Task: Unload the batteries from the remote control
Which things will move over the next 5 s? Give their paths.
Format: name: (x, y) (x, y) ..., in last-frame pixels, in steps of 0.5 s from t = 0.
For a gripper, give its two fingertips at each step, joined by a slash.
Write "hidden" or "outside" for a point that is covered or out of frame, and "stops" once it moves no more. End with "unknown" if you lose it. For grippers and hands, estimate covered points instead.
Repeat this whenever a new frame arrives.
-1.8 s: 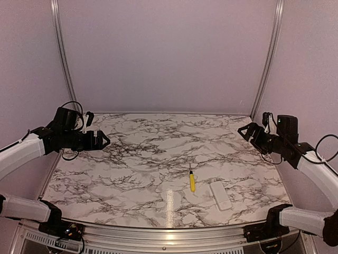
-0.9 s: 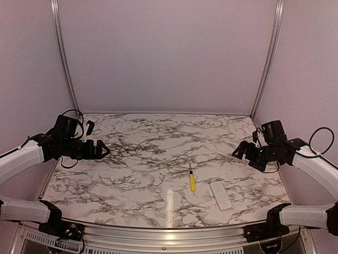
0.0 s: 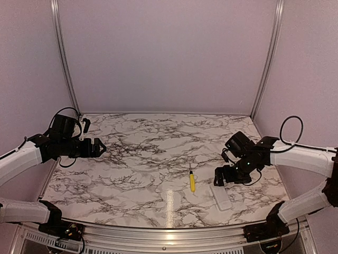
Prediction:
white remote control: (221, 195) (221, 195) (221, 195) (220, 195) (219, 196) (219, 195) (209, 183) (189, 162) (175, 150) (169, 155) (167, 154)
white battery cover: (225, 205) (225, 205) (225, 205) (225, 205) (223, 205) (222, 205) (214, 193) (195, 171) (183, 160) (177, 164) (175, 163)
robot's left gripper: (88, 150)/(106, 149) (88, 149)/(105, 148) (88, 150)/(105, 148) (88, 150)/(105, 148) (88, 150)/(105, 149) (88, 150)/(105, 149) (91, 151)/(108, 150) (107, 149)/(117, 144) (130, 147)/(136, 139) (149, 154)/(153, 146) (158, 153)/(161, 146)
robot's right gripper: (215, 184)/(234, 182) (209, 196)/(227, 192) (213, 200)/(228, 197) (215, 200)/(228, 196) (213, 200)/(224, 197) (213, 200)/(224, 197) (205, 189)/(216, 185) (182, 165)/(193, 160) (171, 156)/(180, 150) (165, 162)/(174, 155) (163, 160)/(172, 153)

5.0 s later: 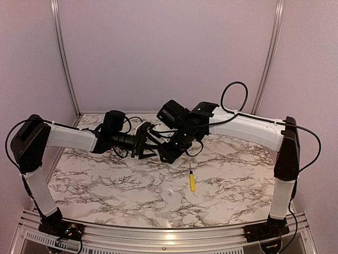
white remote control: (167, 153) (167, 153) (167, 153) (165, 151) (159, 133) (152, 125) (150, 114) (150, 111) (150, 113) (149, 114) (150, 115)
white battery cover: (175, 162) (175, 162) (175, 162) (174, 159) (170, 142) (164, 131) (162, 118) (163, 114) (162, 116) (162, 118) (162, 119)
robot's left gripper: (158, 153)/(161, 146) (161, 151)/(162, 147) (161, 151)/(162, 148) (161, 151)/(162, 148) (156, 132)/(157, 130) (147, 124)/(148, 121) (144, 113)/(143, 110) (144, 111)/(144, 108) (144, 113)/(143, 110) stops
robot's right gripper: (162, 160)/(171, 153) (162, 160)/(170, 152) (162, 161)/(171, 153) (159, 161)/(174, 148) (161, 143)/(182, 132) (166, 112)/(189, 114) (167, 110)/(182, 120) (161, 109)/(170, 118) (160, 111)/(167, 118) (160, 113)/(166, 119) (159, 114)/(166, 121)

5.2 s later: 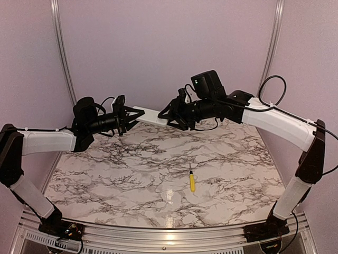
white remote control: (150, 116) (150, 115) (150, 114) (150, 114) (149, 114) (149, 114) (149, 114) (147, 116) (143, 117) (140, 118) (138, 124)
white battery cover: (163, 120) (163, 119) (163, 118) (163, 118) (163, 117) (164, 117) (165, 118) (164, 129) (165, 152) (158, 167) (158, 169)
robot's left gripper: (144, 116)/(144, 113) (145, 115)/(145, 112) (144, 114)/(144, 111) (144, 114)/(144, 111) (144, 114)/(144, 111) (144, 114)/(144, 111) (144, 114)/(143, 112) (141, 115)/(141, 113) (136, 117)/(135, 114) (135, 118)/(134, 115) (132, 125)/(132, 122)
robot's right gripper: (159, 116)/(165, 122) (159, 116)/(165, 122) (160, 116)/(165, 121) (160, 116)/(164, 120) (160, 116)/(164, 120) (161, 116)/(165, 120) (162, 117)/(165, 120) (162, 118)/(165, 121) (161, 118)/(165, 122) (160, 119)/(164, 123) (161, 123)/(175, 132)

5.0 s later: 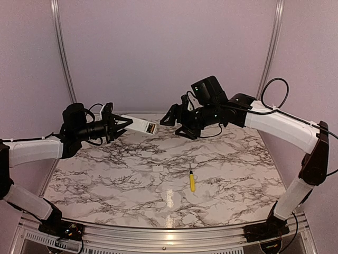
white remote control: (138, 124) (135, 141) (145, 151) (155, 162) (166, 169) (168, 173) (167, 176) (162, 179) stops
robot's left gripper: (132, 125)/(132, 122) (129, 141)/(129, 138) (134, 149)/(134, 146) (149, 165)/(151, 162) (162, 166)/(163, 163) (165, 172)/(166, 169) (163, 174)/(164, 172) (152, 180)/(158, 174) (144, 180)/(157, 169) (132, 169)/(149, 161) (126, 155)/(145, 152)
robot's right gripper: (161, 123)/(175, 132) (171, 133)/(192, 139) (185, 145)/(206, 147) (188, 150)/(208, 151) (196, 152)/(215, 152) (203, 153)/(222, 152) (206, 155)/(225, 154) (205, 155)/(224, 154) (204, 159)/(223, 158) (200, 164)/(219, 162) (193, 173)/(212, 170)

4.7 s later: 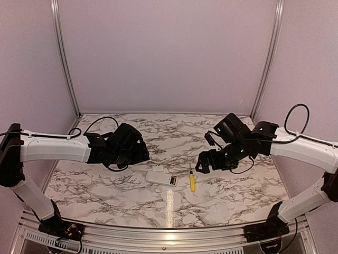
yellow-handled screwdriver: (192, 179) (192, 179) (192, 179) (192, 178) (194, 174) (196, 171) (197, 155) (193, 148) (189, 142) (189, 139) (184, 131)
robot's left gripper: (130, 159)/(148, 153) (126, 154)/(145, 153) (129, 148)/(147, 149) (130, 148)/(148, 149) (131, 147)/(149, 149) (134, 146)/(152, 147) (148, 139)/(159, 133) (169, 133)/(174, 126) (181, 131)/(183, 126) (184, 130)/(184, 129) (181, 122)/(181, 122)
robot's right gripper: (197, 168)/(216, 166) (191, 173)/(211, 170) (189, 178)/(205, 176) (190, 185)/(200, 184) (193, 185)/(198, 185) (196, 184)/(199, 184) (199, 164)/(202, 163) (195, 148)/(197, 147) (193, 152)/(196, 150) (194, 151)/(196, 149) (188, 141)/(207, 135)

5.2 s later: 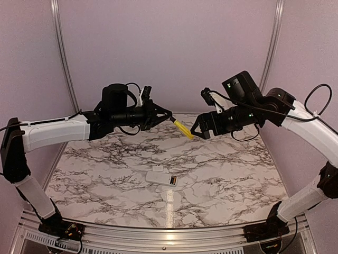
yellow-handled screwdriver: (178, 125) (169, 134) (157, 117) (154, 104) (158, 98) (164, 94) stops
robot's left gripper: (171, 115)/(171, 115) (160, 125)/(160, 125) (147, 110)/(147, 109) (141, 99)/(141, 99) (144, 88)/(144, 88) (151, 89)/(151, 89) stops
robot's right gripper: (191, 132)/(210, 128) (189, 118)/(205, 123) (180, 109)/(194, 120) (176, 88)/(185, 104) (170, 85)/(174, 101) (168, 82)/(169, 97) (165, 85)/(166, 96) (164, 91)/(165, 97) (164, 92)/(164, 95) (163, 94)/(164, 99) (162, 95)/(164, 100)

